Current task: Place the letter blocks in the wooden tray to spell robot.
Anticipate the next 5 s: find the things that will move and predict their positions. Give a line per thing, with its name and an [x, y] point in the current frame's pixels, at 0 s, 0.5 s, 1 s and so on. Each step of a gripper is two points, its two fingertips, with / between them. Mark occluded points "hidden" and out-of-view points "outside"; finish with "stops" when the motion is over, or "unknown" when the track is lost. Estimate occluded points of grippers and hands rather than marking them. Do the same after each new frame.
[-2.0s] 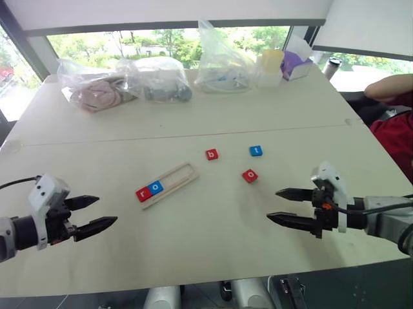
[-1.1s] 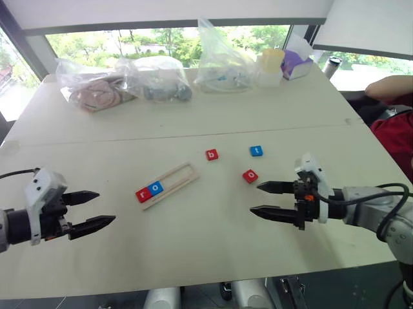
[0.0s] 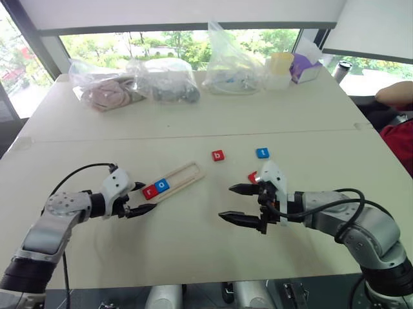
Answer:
wooden tray: [174, 183] [175, 194] [186, 193] [183, 194] stops
red letter r block: [150, 192] [149, 196] [161, 191] [158, 193] [155, 195] stops
blue letter o block: [162, 185] [163, 193] [174, 191] [171, 192] stops
red letter b block: [217, 155] [217, 155] [217, 155] [214, 155] [210, 154] [232, 148] [270, 189] [274, 193] [276, 195] [276, 194] [263, 188]
left gripper: [146, 185]/[157, 204] [149, 185]/[151, 211] [163, 181]/[160, 209] [144, 171]/[149, 194] [133, 165]/[146, 184] [149, 169]/[163, 189] [165, 160]/[176, 182] [168, 165]/[178, 187] [165, 183]/[172, 209] [151, 187]/[161, 212] [144, 187]/[156, 211]
right gripper: [228, 189]/[218, 214] [235, 186]/[224, 209] [241, 185]/[227, 206] [224, 162]/[212, 179] [210, 147]/[201, 158] [232, 142]/[225, 153] [273, 184]/[261, 195] [282, 181]/[261, 188] [282, 182]/[272, 206] [275, 185]/[271, 206] [263, 181]/[261, 195]

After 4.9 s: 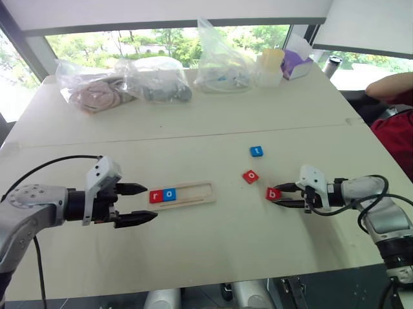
red letter b block: [274, 194] [223, 160] [179, 193] stops
left gripper: [148, 189]/[158, 214] [130, 179]/[145, 201] [127, 195]/[141, 218] [132, 193]/[146, 217] [136, 193]/[151, 217] [138, 192]/[153, 215] [139, 192]/[154, 215] [154, 180]/[168, 205] [172, 167]/[186, 192] [176, 166]/[188, 190] [179, 166]/[191, 189]
right gripper: [273, 188]/[271, 201] [223, 153]/[220, 167] [180, 185]/[179, 201] [180, 185]/[179, 200] [182, 184]/[182, 199] [183, 183]/[182, 197] [178, 179]/[180, 204] [216, 161]/[206, 181] [251, 152]/[233, 166] [255, 159]/[241, 172] [259, 167]/[250, 177]

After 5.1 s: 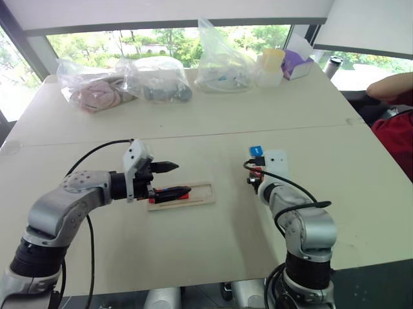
red letter o block: [256, 172] [257, 173] [256, 173] [251, 175] [221, 182] [197, 189] [196, 190] [195, 191] [194, 191] [194, 191] [191, 192]
left gripper: [179, 166]/[192, 189] [180, 169]/[191, 195] [177, 185]/[182, 219] [158, 188]/[167, 217] [149, 189]/[158, 217] [140, 192]/[150, 221] [142, 190]/[152, 218] [144, 188]/[155, 216] [145, 185]/[156, 214] [147, 183]/[158, 210] [147, 181]/[158, 208]
right gripper: [259, 167]/[248, 178] [266, 163]/[249, 171] [263, 162]/[257, 186] [248, 167]/[248, 184] [219, 175]/[218, 191] [196, 182]/[194, 197] [197, 172]/[196, 193] [198, 163]/[197, 189] [204, 159]/[202, 186] [205, 161]/[202, 188] [210, 155]/[205, 182]

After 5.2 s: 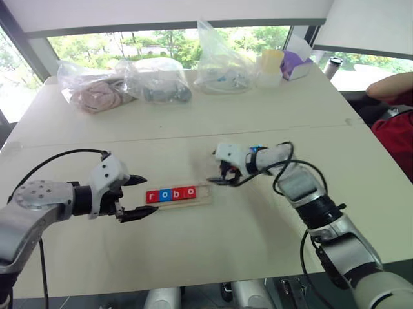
blue letter t block: [256, 151] [254, 151] [255, 152] [260, 159] [259, 172] [259, 180] [259, 181] [248, 180] [215, 183] [205, 189] [203, 190]
left gripper: [148, 180]/[159, 207] [172, 146]/[187, 171] [179, 154]/[193, 178] [178, 159]/[191, 183] [181, 159]/[194, 184] [181, 166]/[190, 193] [178, 175]/[184, 206] [172, 183]/[176, 217] [160, 186]/[167, 217] [158, 185]/[167, 215] [159, 182]/[169, 212]
right gripper: [212, 153]/[206, 180] [257, 136]/[239, 149] [260, 144]/[246, 156] [266, 150]/[255, 160] [278, 147]/[259, 158] [280, 141]/[258, 155] [268, 160]/[257, 174] [246, 173]/[245, 188] [213, 176]/[212, 191] [203, 181]/[202, 197] [200, 179]/[201, 201]

